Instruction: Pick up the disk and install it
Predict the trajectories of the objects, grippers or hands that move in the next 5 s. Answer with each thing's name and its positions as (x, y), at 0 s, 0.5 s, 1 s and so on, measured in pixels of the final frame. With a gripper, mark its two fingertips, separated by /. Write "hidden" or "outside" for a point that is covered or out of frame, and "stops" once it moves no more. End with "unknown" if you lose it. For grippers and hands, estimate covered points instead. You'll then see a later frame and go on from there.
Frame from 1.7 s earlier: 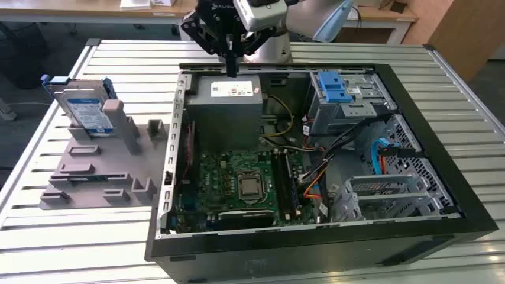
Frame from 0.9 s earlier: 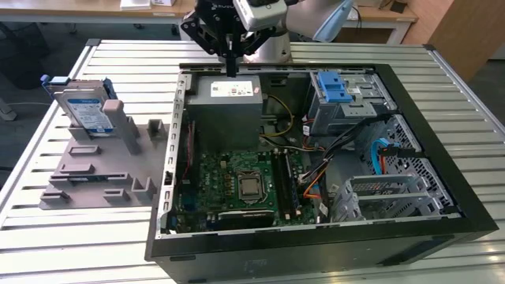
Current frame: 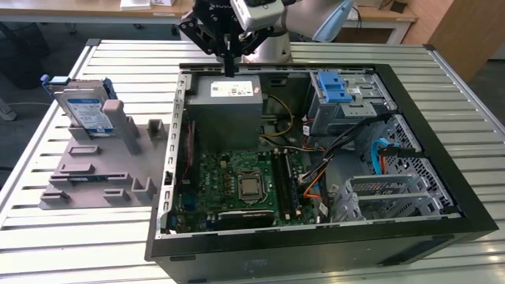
gripper: (232, 75)/(232, 75) (230, 75)/(230, 75) (229, 75)/(228, 75) (227, 75)/(227, 75) (225, 76)/(225, 76) (224, 76)/(223, 76) (221, 75)/(221, 75) (218, 75)/(218, 75) (215, 75)/(214, 75) (211, 75)/(211, 75) (210, 75)/(209, 75)

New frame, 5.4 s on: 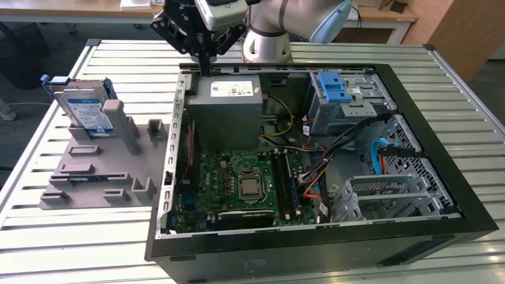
gripper: (209, 75)/(209, 75) (208, 75)/(208, 75) (207, 74)/(206, 74) (205, 74)/(205, 73) (203, 73)/(203, 73) (201, 73)/(200, 73) (198, 72)/(198, 72) (196, 72)/(195, 72) (193, 71)/(193, 71) (190, 70)/(190, 70) (187, 69)/(187, 69)

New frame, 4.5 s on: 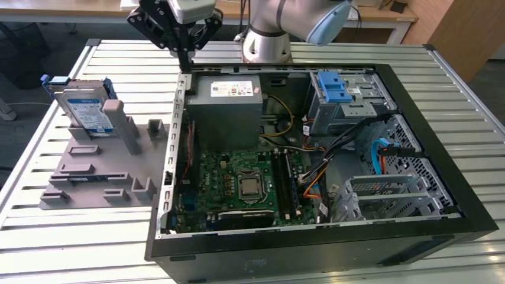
gripper: (190, 70)/(190, 70) (187, 69)/(187, 69) (184, 69)/(184, 69) (182, 68)/(182, 68) (180, 67)/(179, 67) (177, 67)/(177, 67) (175, 66)/(175, 66) (175, 66)/(175, 66) (174, 66)/(174, 66) (171, 66)/(171, 66) (168, 66)/(167, 66)

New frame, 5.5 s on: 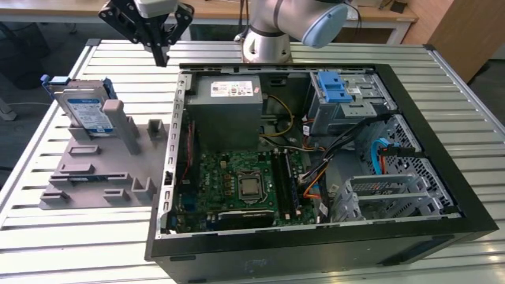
gripper: (165, 65)/(165, 65) (162, 65)/(162, 65) (159, 65)/(159, 65) (155, 64)/(155, 64) (151, 64)/(151, 64) (148, 64)/(148, 64) (146, 64)/(146, 64) (146, 64)/(145, 64) (144, 64)/(144, 64) stops

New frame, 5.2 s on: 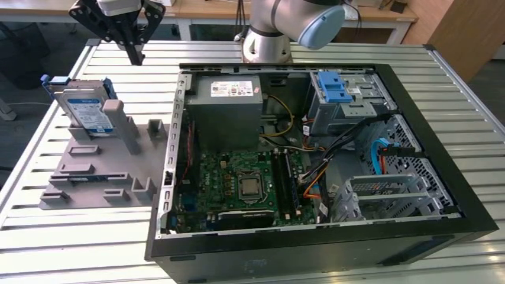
gripper: (140, 64)/(140, 64) (139, 64)/(138, 64) (137, 64)/(137, 64) (136, 64)/(136, 64) (135, 64)/(134, 64) (133, 64)/(133, 64) (132, 64)/(131, 64) (130, 64)/(129, 64) (128, 63)/(127, 63) (125, 63)/(125, 63) (123, 63)/(122, 63)

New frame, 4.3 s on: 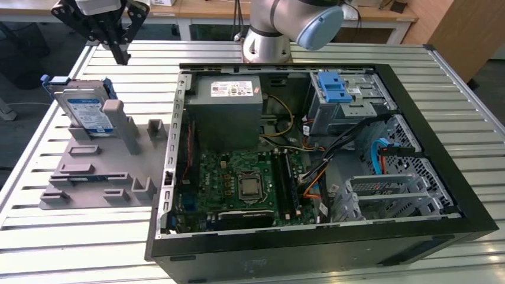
gripper: (126, 63)/(126, 63) (124, 63)/(124, 63) (121, 63)/(121, 63) (120, 63)/(119, 63) (119, 63)/(119, 63) (118, 63)/(118, 63) (117, 63)/(116, 63) (116, 63)/(116, 63) (115, 63)/(115, 63) stops

